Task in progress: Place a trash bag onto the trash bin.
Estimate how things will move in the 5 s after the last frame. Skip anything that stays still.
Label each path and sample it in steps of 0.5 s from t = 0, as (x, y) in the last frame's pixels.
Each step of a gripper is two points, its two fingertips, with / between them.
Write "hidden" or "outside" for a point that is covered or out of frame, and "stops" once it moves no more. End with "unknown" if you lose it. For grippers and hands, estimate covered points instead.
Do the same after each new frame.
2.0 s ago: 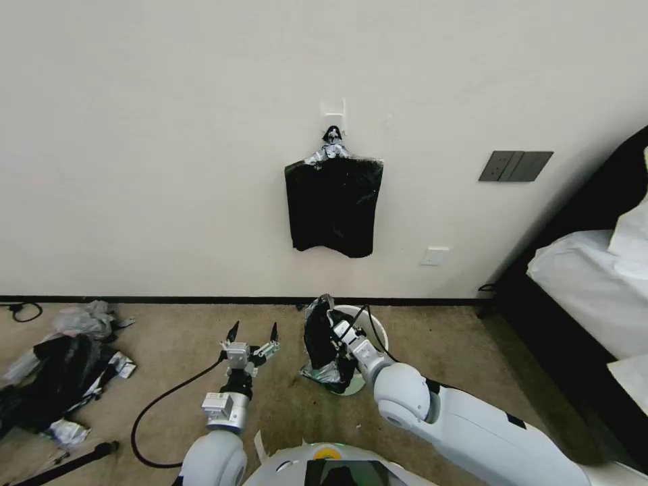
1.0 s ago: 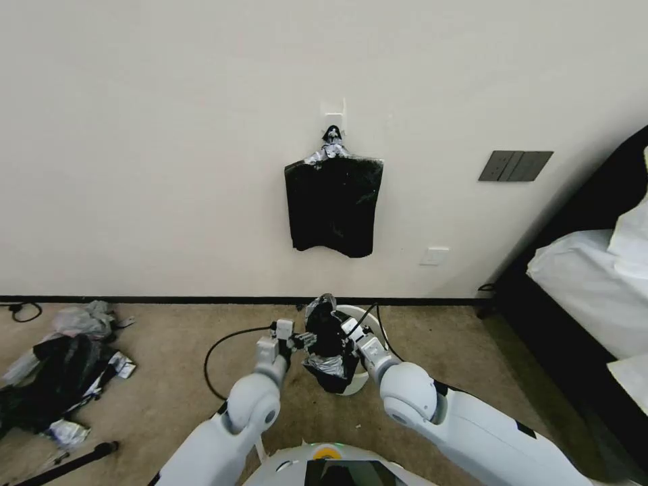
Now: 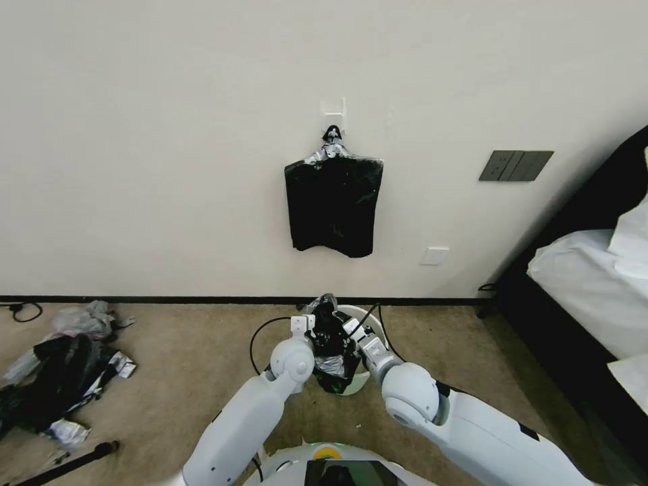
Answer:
black trash bag: (331, 344) (332, 344) (331, 338) (333, 327) (341, 323) (342, 322) (336, 320) (334, 321) stops
small white trash bin: (348, 349) (348, 349) (346, 343) (344, 340) (346, 338) (344, 335) (339, 330) (337, 331) (336, 333) stops
robot's left gripper: (307, 332)/(327, 332) (312, 334)/(316, 333) (311, 329)/(312, 329) (306, 324)/(307, 324) (307, 317)/(307, 317) (304, 308)/(304, 308) stops
robot's right gripper: (343, 323)/(343, 323) (344, 325)/(344, 325) (351, 319)/(351, 319) (362, 294)/(362, 294) (379, 292)/(379, 292) (385, 314)/(385, 314) (375, 324)/(375, 324) (387, 304)/(373, 305) (399, 286)/(368, 296) (363, 318)/(335, 336) (365, 325)/(341, 339)

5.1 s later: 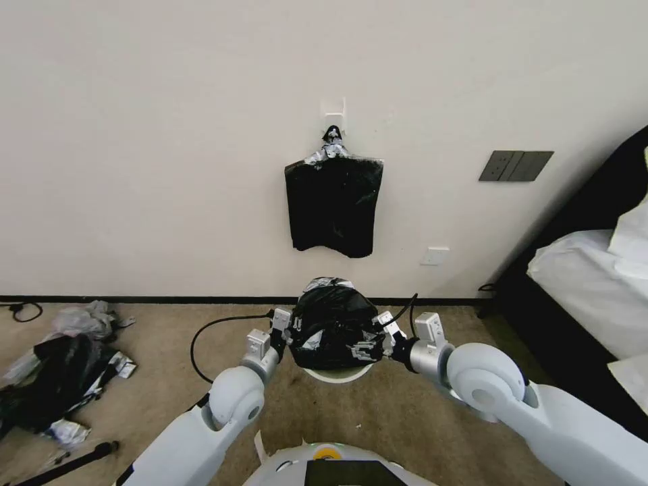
black trash bag: (335, 325) (334, 324) (329, 321) (320, 315) (316, 314) (318, 315) (321, 318) (324, 321) (325, 324) (321, 322) (315, 318)
small white trash bin: (337, 336) (336, 334) (331, 328) (322, 320) (317, 317) (319, 318) (320, 321) (323, 325) (324, 328) (320, 326) (315, 321)
robot's left gripper: (303, 305)/(303, 306) (302, 304)/(303, 304) (297, 305)/(298, 305) (283, 302)/(284, 302) (280, 299)/(280, 299) (281, 300)/(282, 300) (287, 304)/(287, 303) (289, 310)/(290, 310) (291, 313)/(292, 313) (288, 311)/(289, 311) (280, 302)/(280, 301)
robot's right gripper: (363, 328)/(342, 340) (356, 333)/(349, 337) (351, 332)/(351, 332) (345, 330)/(344, 330) (334, 348)/(334, 348) (326, 358)/(326, 359) (333, 357)/(333, 357) (337, 360)/(337, 360) (337, 369)/(337, 369) (339, 362)/(335, 372) (355, 352)/(344, 381)

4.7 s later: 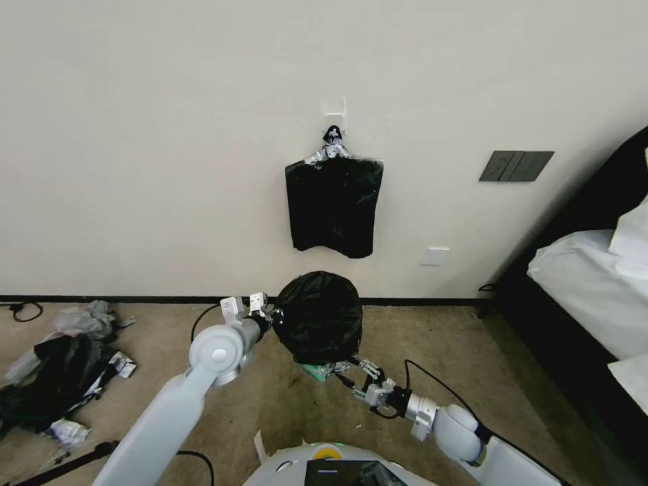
black trash bag: (319, 321) (312, 316) (323, 321) (334, 327) (338, 327) (340, 327) (342, 328) (346, 330) (349, 332) (349, 330) (342, 331)
small white trash bin: (319, 325) (313, 319) (323, 324) (334, 330) (338, 331) (340, 331) (342, 332) (346, 334) (349, 336) (349, 334) (342, 335)
robot's left gripper: (284, 308)/(285, 308) (278, 301)/(279, 301) (291, 311)/(292, 311) (299, 310)/(299, 310) (303, 311)/(304, 311) (305, 310)/(305, 310) (307, 310)/(307, 310) (308, 311)/(309, 311) (311, 312)/(312, 312) (311, 312)/(311, 312) (305, 315)/(305, 315)
robot's right gripper: (344, 357)/(338, 375) (366, 339)/(346, 369) (363, 321)/(348, 327) (343, 327)/(343, 327) (337, 330)/(337, 330) (337, 326)/(337, 326) (335, 325)/(335, 325) (334, 326)/(334, 326) (335, 330)/(335, 330) (337, 329)/(336, 329) (342, 321)/(331, 326)

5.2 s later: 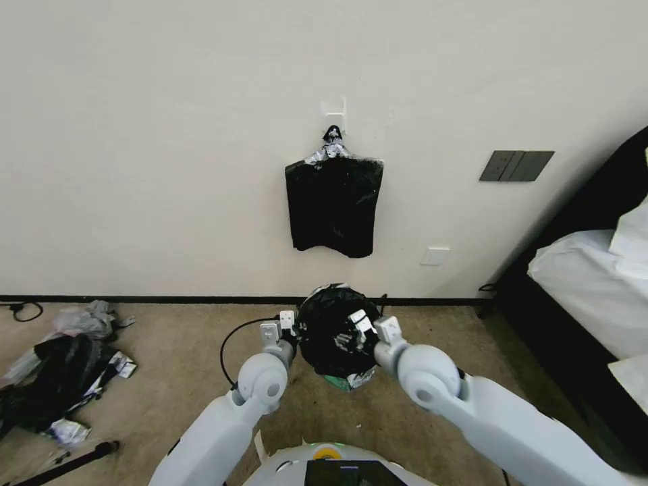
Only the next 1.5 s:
robot's left gripper: (305, 319)/(305, 319) (301, 334)/(301, 333) (299, 337)/(307, 335) (281, 320)/(305, 321)
robot's right gripper: (348, 322)/(331, 331) (379, 305)/(347, 315) (379, 314)/(347, 323) (393, 303)/(360, 309)

